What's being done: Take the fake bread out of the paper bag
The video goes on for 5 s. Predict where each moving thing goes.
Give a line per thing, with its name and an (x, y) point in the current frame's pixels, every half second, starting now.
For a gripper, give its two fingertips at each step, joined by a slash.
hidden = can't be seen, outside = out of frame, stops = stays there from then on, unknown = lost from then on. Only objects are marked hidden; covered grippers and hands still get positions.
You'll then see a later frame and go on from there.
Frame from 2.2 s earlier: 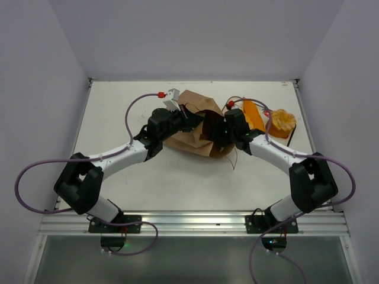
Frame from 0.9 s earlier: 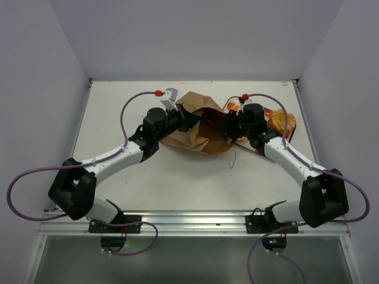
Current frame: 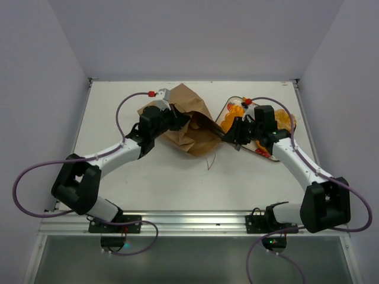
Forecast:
brown paper bag: (184, 121) (181, 121) (178, 121) (168, 119) (159, 119) (159, 124) (161, 130) stops
metal tongs: (215, 133) (219, 134) (223, 144) (229, 145) (243, 135) (267, 126) (283, 120) (283, 113) (280, 110) (278, 114) (278, 116)
small round bun: (193, 122) (191, 122) (190, 133) (196, 133) (214, 118) (246, 107) (267, 106) (268, 101) (265, 100) (263, 109) (263, 111)
flat oval orange bread: hidden hidden hidden hidden (152, 117) (154, 120) (157, 124) stops
robot's left gripper: (189, 117)/(189, 117) (185, 117)/(185, 117) (179, 113)/(179, 113) (168, 110)/(168, 110) (160, 110)/(160, 110) (157, 112)/(157, 112) (160, 119)/(160, 120) stops
robot's right gripper: (222, 139)/(226, 140) (226, 140)/(229, 139) (231, 151)/(234, 149) (237, 153)/(241, 151) (248, 145)/(252, 144) (274, 134)/(279, 135) (285, 125)/(290, 126) (281, 121)/(286, 121) (279, 113)/(284, 112) (281, 120)/(286, 119) (278, 120)/(283, 118)

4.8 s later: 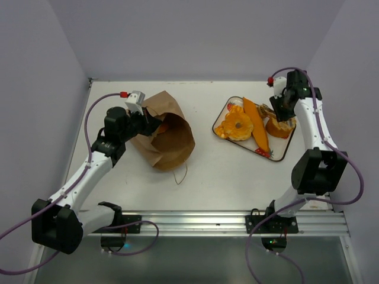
brown paper bag: (161, 131) (161, 131) (161, 131) (164, 133) (166, 135) (169, 132) (170, 130) (174, 126) stops
metal tongs: (278, 116) (278, 115) (279, 112) (272, 109) (251, 112) (232, 131) (207, 145) (186, 142) (183, 138) (180, 137) (177, 136)
flat oval orange bread: (158, 126) (158, 126) (158, 126) (162, 128) (165, 130) (168, 128) (170, 127) (173, 122) stops
robot's left gripper: (161, 121)/(161, 121) (161, 121)/(161, 121) (161, 121)/(161, 121) (162, 121)/(162, 121) (165, 123)/(165, 123) (169, 117)/(169, 117) (170, 116)/(170, 116) (169, 113)/(169, 113) (171, 114)/(171, 114) stops
robot's right gripper: (278, 120)/(283, 119) (278, 119)/(283, 118) (278, 118)/(285, 116) (279, 115)/(287, 112) (250, 127)/(255, 122) (239, 148)/(241, 140) (226, 151)/(227, 142) (202, 145)/(203, 136) (204, 140)/(204, 131) (201, 141)/(201, 132) (200, 140)/(200, 131)

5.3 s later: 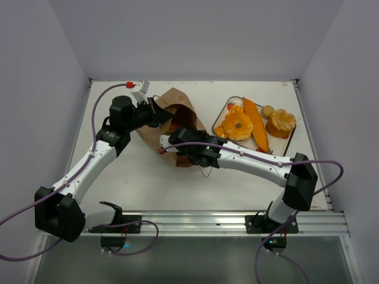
brown paper bag: (172, 126) (172, 125) (173, 126) (171, 128) (170, 126) (169, 122) (167, 118) (163, 118) (161, 125) (159, 132) (158, 134)
metal tongs: (175, 135) (172, 134) (175, 135) (186, 139) (204, 144) (217, 142) (230, 139) (246, 133) (258, 132) (261, 135) (263, 134)
flat oval orange bread: (172, 124) (173, 124) (174, 125) (176, 129) (178, 134) (187, 130) (199, 125) (224, 113) (245, 110) (252, 114) (253, 115)
robot's left gripper: (173, 114)/(173, 114) (174, 114)/(174, 114) (174, 115)/(174, 115) (172, 115)/(172, 115) (171, 114)/(171, 114) (169, 111)/(169, 111) (167, 105)/(167, 105) (161, 106)/(161, 106) (156, 113)/(156, 113) (155, 125)/(155, 125) (155, 129)/(155, 129)
robot's right gripper: (198, 140)/(199, 131) (195, 140)/(195, 132) (195, 140)/(195, 133) (200, 141)/(200, 134) (213, 146)/(213, 139) (229, 145)/(231, 138) (244, 149)/(246, 142) (261, 146)/(266, 140) (272, 143)/(278, 139) (277, 149)/(283, 145) (275, 149)/(282, 145)

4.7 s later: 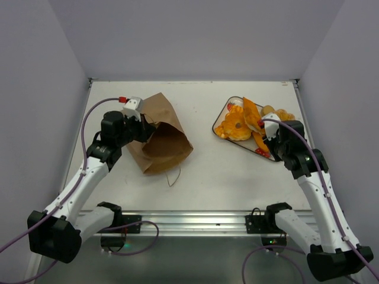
metal tongs: (262, 135) (264, 133) (262, 131) (261, 131) (262, 130) (265, 129) (264, 131) (262, 134) (262, 134) (260, 135) (246, 136)
robot's right gripper: (276, 149)/(282, 146) (276, 147)/(282, 144) (270, 145)/(277, 142) (269, 146)/(275, 143) (269, 144)/(275, 141) (271, 141)/(278, 138) (272, 148)/(279, 145) (269, 149)/(280, 144) (268, 149)/(280, 144) (268, 145)/(278, 139) (255, 148)/(262, 142)

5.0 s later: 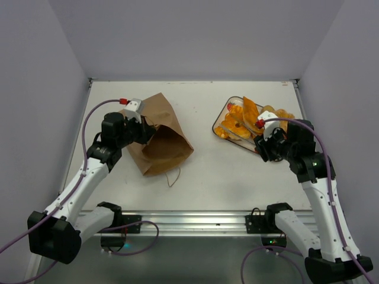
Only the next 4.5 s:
brown paper bag: (158, 134) (170, 115) (164, 107) (154, 108) (150, 107) stops
metal tongs: (247, 136) (242, 135) (240, 137) (239, 139) (237, 144) (230, 160) (225, 176) (227, 171) stops
robot's left gripper: (155, 130)/(155, 130) (153, 103)/(153, 103) (150, 97)/(150, 97) (130, 98)/(131, 98) (124, 98)/(133, 90) (116, 85)/(129, 78) (97, 94)/(118, 93) (107, 123)/(126, 122) (108, 131)/(129, 132) (108, 134)/(129, 134)
robot's right gripper: (256, 148)/(263, 142) (247, 148)/(253, 141) (250, 150)/(256, 143) (248, 153)/(255, 146) (247, 156)/(252, 149) (244, 165)/(248, 157) (236, 182)/(238, 173) (238, 181)/(242, 166) (238, 153)/(254, 136) (253, 141)/(275, 129)

